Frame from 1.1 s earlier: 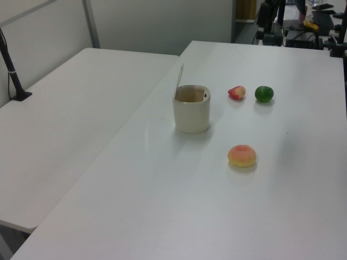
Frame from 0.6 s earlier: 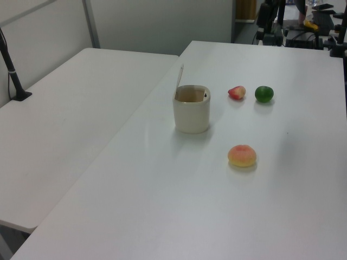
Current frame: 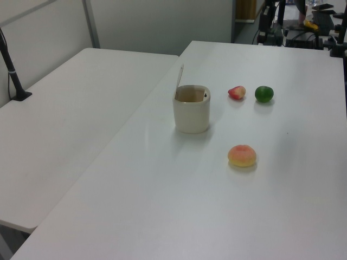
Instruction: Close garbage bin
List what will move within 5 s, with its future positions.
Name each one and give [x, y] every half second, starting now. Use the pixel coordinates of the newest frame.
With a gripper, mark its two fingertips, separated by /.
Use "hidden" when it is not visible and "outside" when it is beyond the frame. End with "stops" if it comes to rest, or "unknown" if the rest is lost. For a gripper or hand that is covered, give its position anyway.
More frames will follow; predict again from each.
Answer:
cream garbage bin lid: [179, 82] [179, 82] [179, 82] [179, 82] [179, 82] [179, 82] [179, 82] [179, 82] [184, 84] [189, 89] [191, 93]
gripper: [262, 41]/[261, 43] [259, 42]/[259, 42] [250, 42]/[250, 42] [224, 38]/[224, 38] [194, 37]/[194, 37] [178, 48]/[178, 48] [169, 63]/[169, 63] [172, 70]/[172, 70] [184, 76]/[184, 76] [193, 86]/[193, 86] [197, 90]/[197, 90]

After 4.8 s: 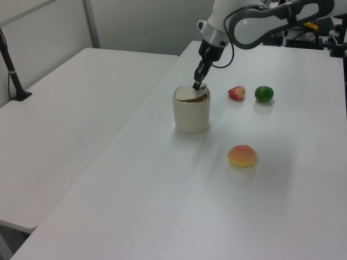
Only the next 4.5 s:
gripper: [195, 88]/[195, 88] [199, 91]/[199, 92] [200, 93]/[200, 93] [200, 93]/[200, 93] [202, 87]/[202, 88] [219, 60]/[219, 60] [252, 36]/[249, 38] [277, 24]/[270, 30] [270, 29]/[263, 37] [266, 28]/[258, 37]

